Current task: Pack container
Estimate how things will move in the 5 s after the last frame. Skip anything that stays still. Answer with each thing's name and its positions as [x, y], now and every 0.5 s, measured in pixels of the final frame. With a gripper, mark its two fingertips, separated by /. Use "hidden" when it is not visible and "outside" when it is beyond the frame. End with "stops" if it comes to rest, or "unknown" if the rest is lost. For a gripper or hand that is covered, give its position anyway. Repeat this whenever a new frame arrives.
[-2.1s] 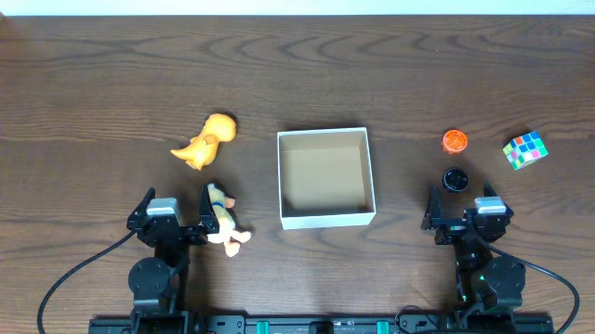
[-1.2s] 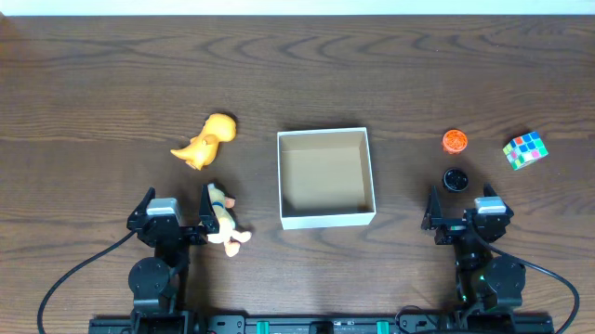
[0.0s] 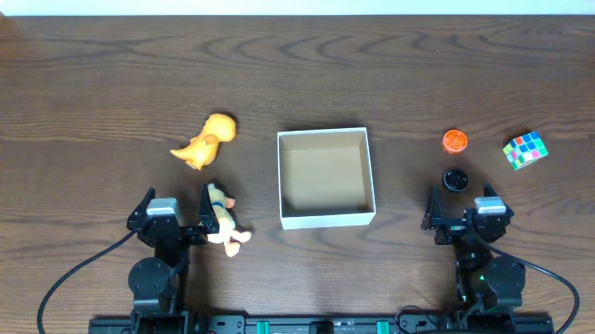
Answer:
robot's left gripper: [155, 190]/[203, 187] [155, 190]/[203, 187] [155, 190]/[203, 187] [159, 194]/[205, 187] [154, 159]/[201, 149] [152, 138]/[201, 127] [153, 146]/[202, 136] stops
robot's right gripper: [432, 186]/[483, 184] [432, 186]/[483, 184] [432, 186]/[483, 184] [430, 188]/[478, 188] [448, 170]/[499, 177] [473, 148]/[528, 157] [505, 137]/[557, 132] [517, 144]/[562, 131] [512, 151]/[554, 141] [501, 159]/[537, 151] [506, 156]/[530, 153]

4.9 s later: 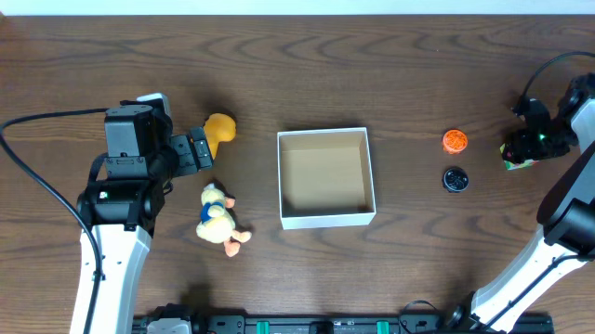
multicoloured puzzle cube: [521, 150] [524, 145] [456, 120] [366, 120] [340, 148] [342, 151] [347, 154] stops
robot's left gripper: [154, 147]/[202, 136] [154, 147]/[202, 136] [154, 147]/[202, 136] [154, 147]/[202, 136] [154, 150]/[202, 139] [154, 150]/[202, 139] [154, 150]/[202, 139] [154, 150]/[202, 140] [158, 158]/[207, 149] [206, 171]/[251, 172] [238, 171]/[281, 178]
robot's right gripper: [505, 156]/[530, 153] [506, 151]/[529, 151] [481, 91]/[510, 90] [341, 124]/[365, 115] [326, 148]/[350, 145] [329, 154]/[352, 152] [335, 153]/[358, 152] [333, 155]/[362, 154] [337, 130]/[360, 129] [336, 141]/[337, 141] [335, 155]/[336, 154]

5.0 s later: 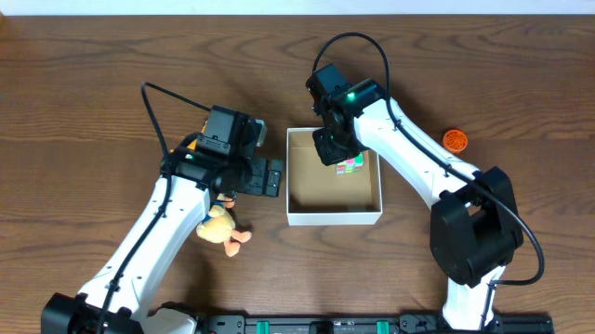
white open cardboard box: [334, 176] [335, 176] [337, 175] [338, 176] [338, 176] [338, 176] [339, 176] [340, 174] [342, 173] stops
multicoloured puzzle cube: [350, 158] [350, 157] [351, 157] [352, 157] [352, 157] [356, 156] [360, 156] [364, 154] [367, 153] [370, 152] [373, 152]
robot's left gripper: [238, 171]/[281, 178] [245, 175]/[287, 182] [246, 174]/[287, 181] [251, 161]/[293, 170] [261, 170]/[302, 180] stops
robot's right gripper: [335, 155]/[336, 154] [335, 154]/[335, 154] [334, 154]/[335, 153] [334, 156]/[335, 156] [333, 156]/[335, 156] [337, 155]/[340, 154] [340, 151]/[345, 149] [339, 151]/[347, 149] [340, 155]/[349, 152] [345, 152]/[355, 149] [344, 146]/[356, 142]

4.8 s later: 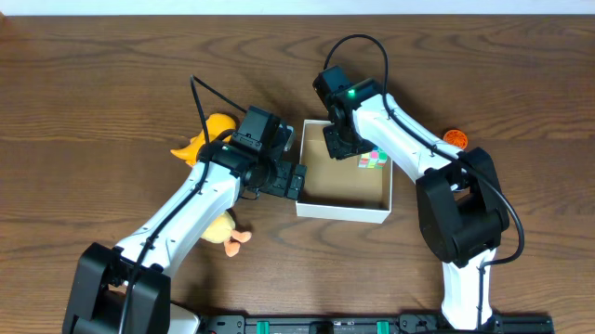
multicoloured puzzle cube: [373, 152] [374, 152] [373, 153] [373, 153] [366, 151] [360, 149] stops
robot's left gripper: [262, 174]/[302, 184] [261, 164]/[302, 174] [221, 145]/[266, 149] [212, 145]/[256, 146] stops
robot's right gripper: [344, 152]/[356, 149] [341, 123]/[355, 118] [413, 106]/[424, 107] [402, 146]/[413, 148] [381, 130]/[395, 132] [416, 102]/[449, 108] [465, 117]/[502, 130] [446, 127]/[484, 136] [437, 139]/[472, 147] [439, 142]/[463, 148] [441, 143]/[461, 148]

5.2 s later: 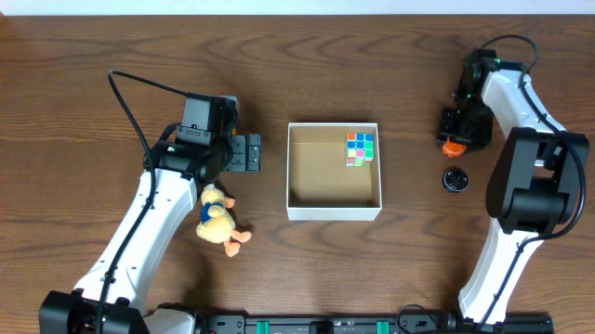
orange round disc: [454, 145] hidden hidden hidden hidden [329, 159] stops
robot's left gripper: [211, 147]/[255, 148] [166, 159]/[209, 144] [149, 168]/[191, 149] stops
robot's right gripper: [441, 143]/[461, 147] [378, 98]/[401, 93] [328, 134]/[348, 125] [318, 149]/[336, 139] [320, 161]/[338, 151] [317, 160]/[340, 148] [336, 122]/[368, 114] [451, 121]/[496, 140] [432, 172]/[471, 191] [432, 173]/[467, 189] [442, 176]/[458, 183]

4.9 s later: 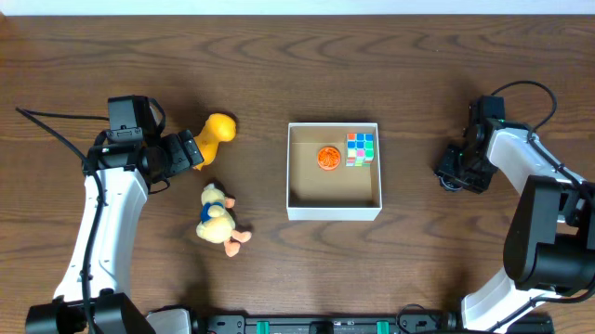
black round disc: [452, 179] hidden hidden hidden [351, 178] [354, 180] stops
robot's left gripper: [151, 170]/[192, 151] [151, 170]/[192, 151] [151, 170]/[192, 151] [151, 170]/[192, 151] [151, 170]/[192, 151] [151, 170]/[192, 151] [176, 168]/[219, 156] [216, 188]/[254, 186] [237, 197]/[262, 199] [250, 183]/[280, 185] [251, 182]/[281, 183]
robot's right gripper: [440, 175]/[460, 184] [441, 171]/[459, 177] [373, 130]/[394, 127] [339, 170]/[357, 164] [343, 181]/[360, 175] [343, 179]/[366, 172] [339, 168]/[360, 160] [317, 160]/[326, 154] [315, 168]/[324, 162] [328, 161]/[337, 156] [322, 166]/[330, 163]

